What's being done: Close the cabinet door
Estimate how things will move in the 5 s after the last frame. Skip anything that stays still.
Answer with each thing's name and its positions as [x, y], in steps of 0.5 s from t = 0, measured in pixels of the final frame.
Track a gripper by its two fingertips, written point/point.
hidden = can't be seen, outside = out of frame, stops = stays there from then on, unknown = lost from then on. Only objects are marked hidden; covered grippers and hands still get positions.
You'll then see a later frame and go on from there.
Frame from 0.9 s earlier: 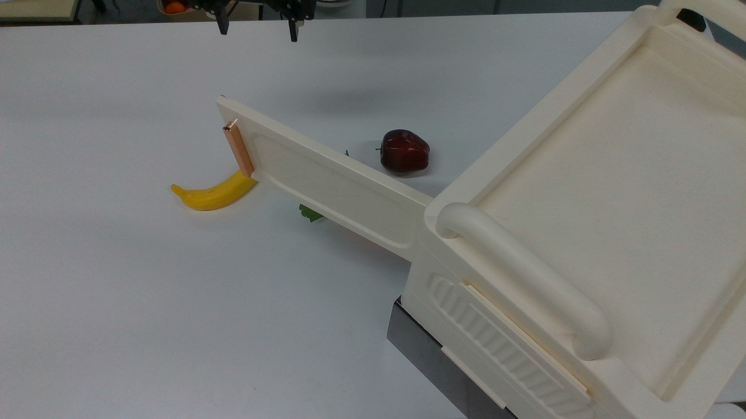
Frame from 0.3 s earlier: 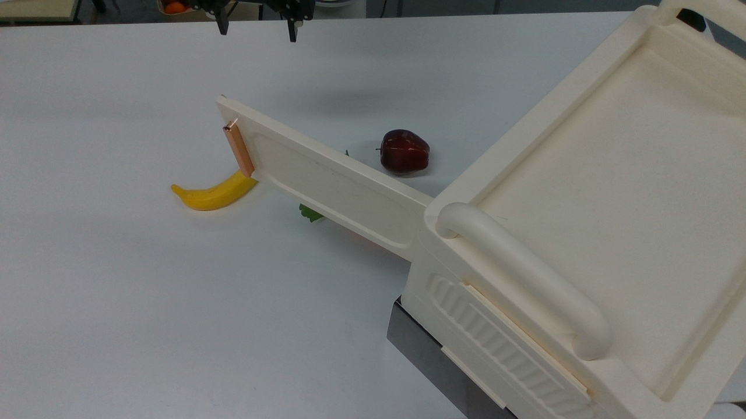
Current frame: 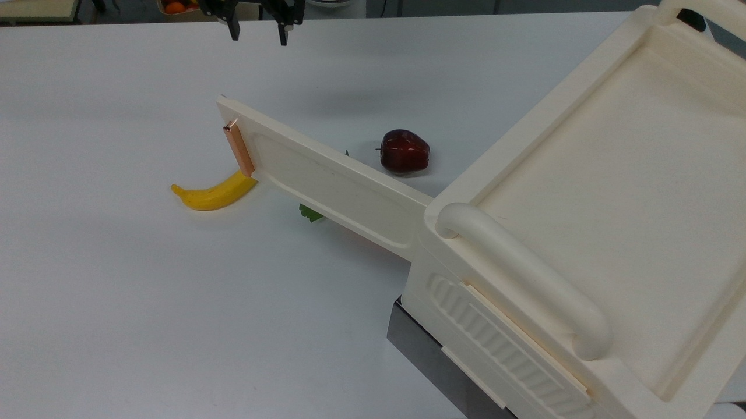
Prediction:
cream cabinet door with copper handle: [325, 183] [325, 183] [325, 183] [325, 183] [325, 183] [331, 179] [369, 156] [461, 140] hidden hidden hidden
gripper: [238, 43]/[284, 47] [262, 50]/[262, 50] [254, 41]/[255, 41] [233, 59]/[234, 59] [254, 136]/[255, 136] [282, 151]/[283, 151] [344, 139]/[345, 139] [441, 117]/[442, 117] [502, 103]/[503, 102] [460, 95]/[461, 95] [334, 84]/[335, 85]

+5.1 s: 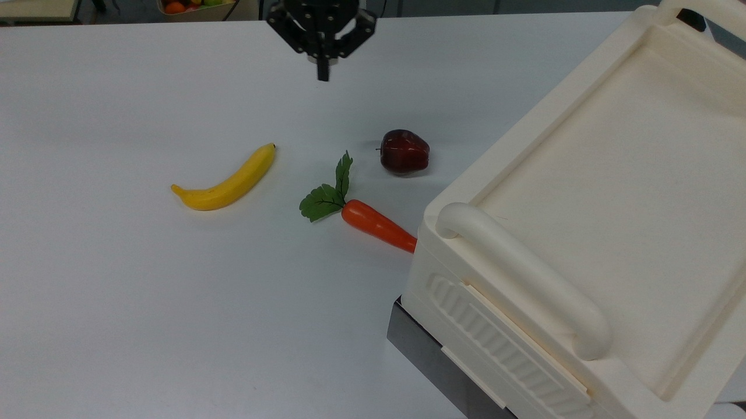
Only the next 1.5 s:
gripper: [322, 81]/[323, 81] [296, 48]/[296, 48] [269, 35]/[305, 39] [248, 25]/[311, 32]

